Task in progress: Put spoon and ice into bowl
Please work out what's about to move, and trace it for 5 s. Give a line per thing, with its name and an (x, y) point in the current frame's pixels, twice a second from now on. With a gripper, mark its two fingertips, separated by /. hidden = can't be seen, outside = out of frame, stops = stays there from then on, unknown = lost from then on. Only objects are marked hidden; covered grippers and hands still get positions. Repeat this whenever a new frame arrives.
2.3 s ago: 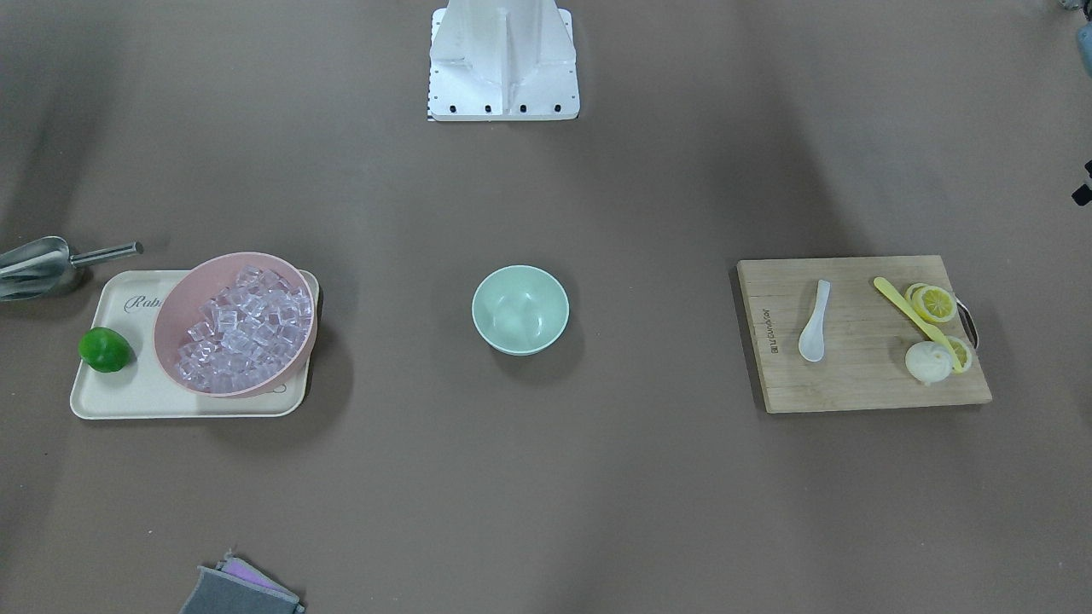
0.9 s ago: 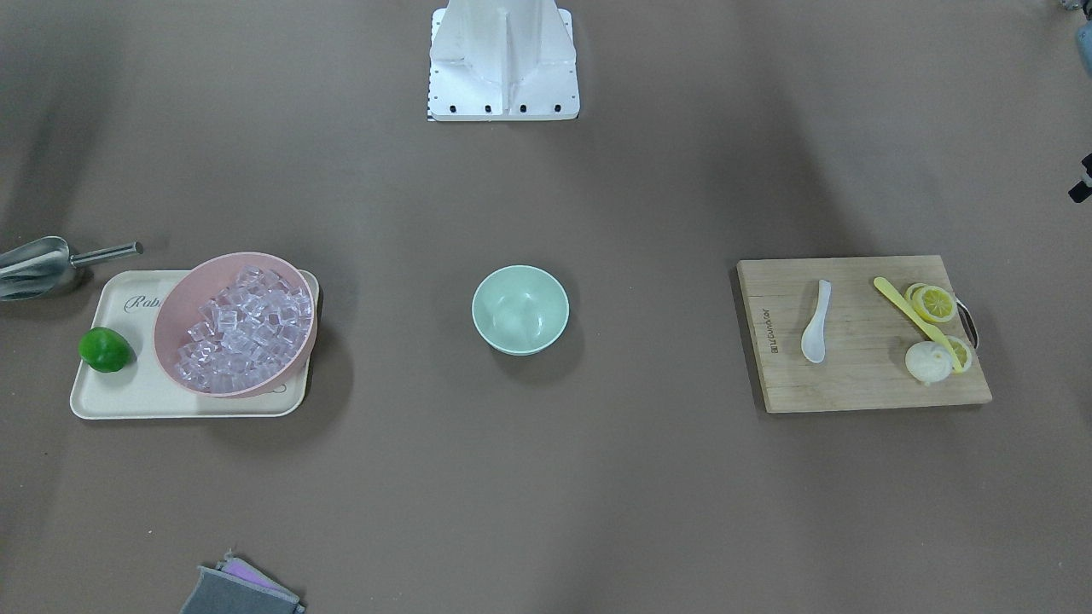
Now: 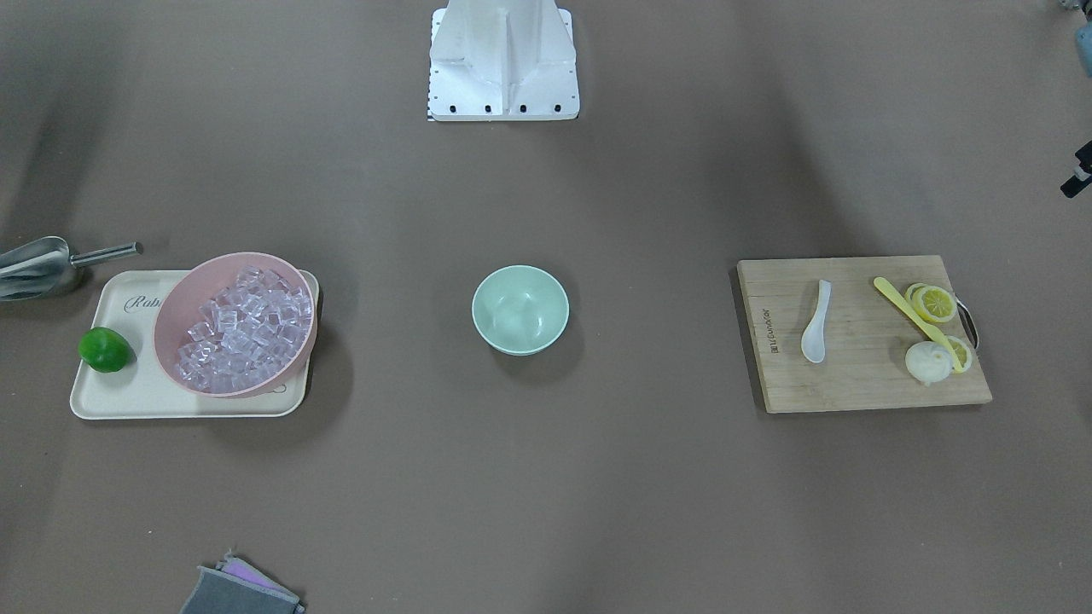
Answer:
white ceramic spoon: (816, 324) (816, 324) (816, 324) (816, 324) (798, 323) (726, 320) (654, 316) (593, 312) (552, 309) (514, 305) (520, 304)
robot's left gripper: outside/(1064, 196) (1051, 251)/(1000, 235) (924, 309)/(879, 291) (857, 321)/(817, 304) (835, 319)/(801, 303) (815, 313)/(805, 309) (714, 304)/(705, 300) (572, 288)/(562, 284) (519, 281)/(509, 278) (520, 286)/(504, 279) (550, 296)/(493, 275)
robot's right gripper: outside outside outside outside outside outside (58, 250)/outside (170, 279)/(98, 298) (216, 294)/(145, 312) (239, 305)/(171, 317) (261, 304)/(204, 301)

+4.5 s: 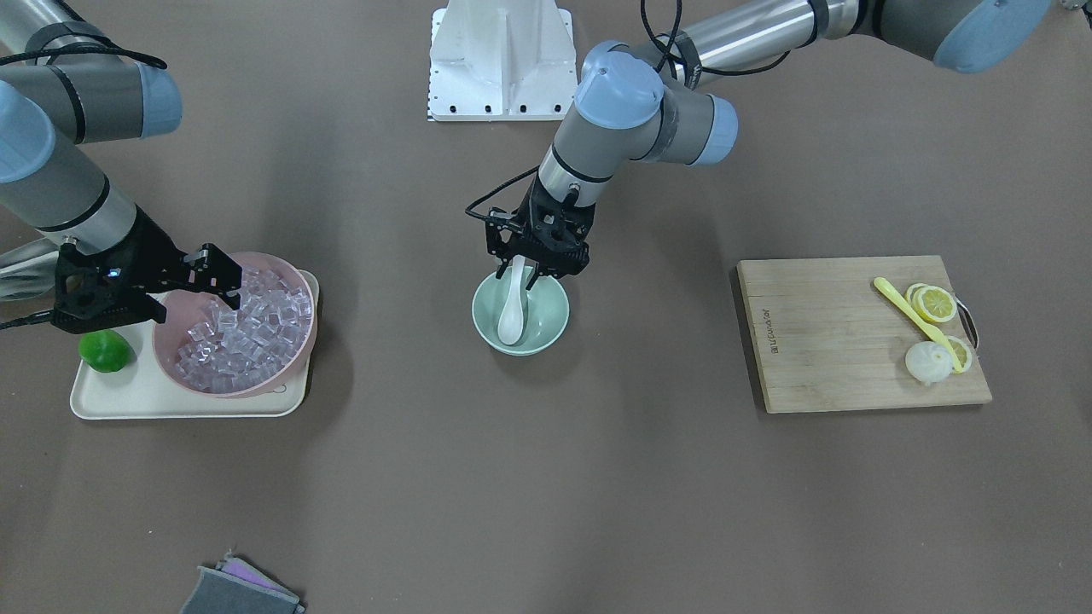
clear ice cube: (263, 310) (263, 310) (263, 310) (263, 310) (263, 310) (343, 301) (426, 290) (490, 312) (515, 333) stops
robot's left gripper: (519, 285)/(505, 279) (549, 295)/(493, 274) (554, 300)/(496, 280) (555, 300)/(497, 281) (558, 302)/(500, 283) (589, 308)/(530, 288) (763, 310)/(705, 285) (861, 290)/(801, 264) (884, 290)/(823, 265) (990, 276)/(925, 254) (1090, 228)/(1025, 210)
robot's right gripper: (238, 305)/(169, 318) (260, 305)/(202, 302) (266, 307)/(225, 296) (277, 309)/(243, 299) (269, 306)/(254, 302) (288, 302)/(272, 298) (413, 285)/(397, 281) (517, 297)/(501, 294) (499, 293)/(455, 286) (298, 290)/(237, 289) (45, 293)/outside

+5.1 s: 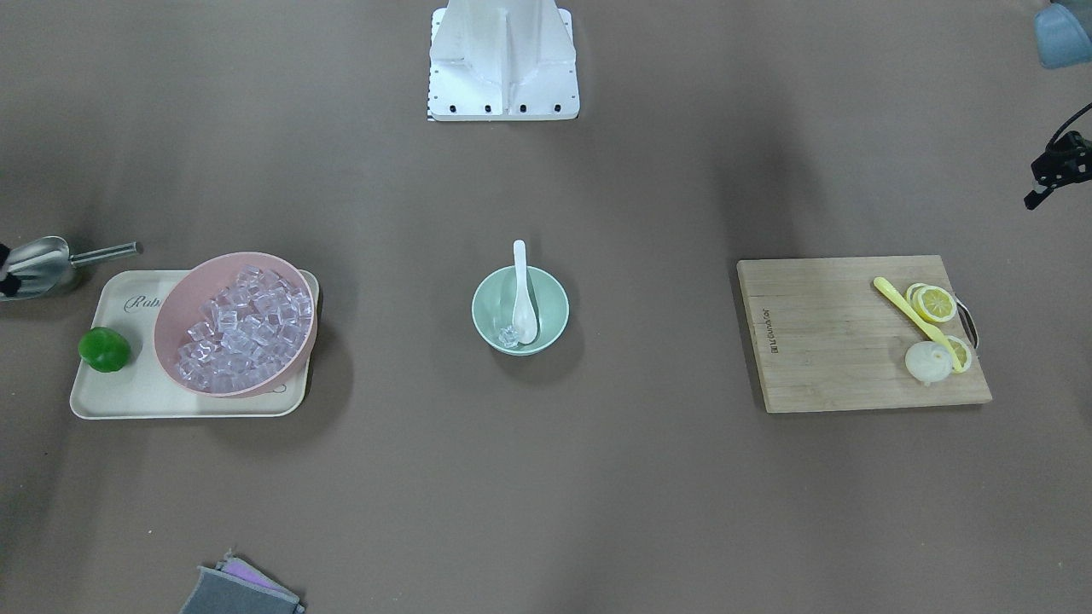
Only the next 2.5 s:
robot's left gripper: outside/(1030, 207) outside/(1061, 196) outside/(1075, 187) stops
robot's right gripper: (22, 292)/outside outside outside stops

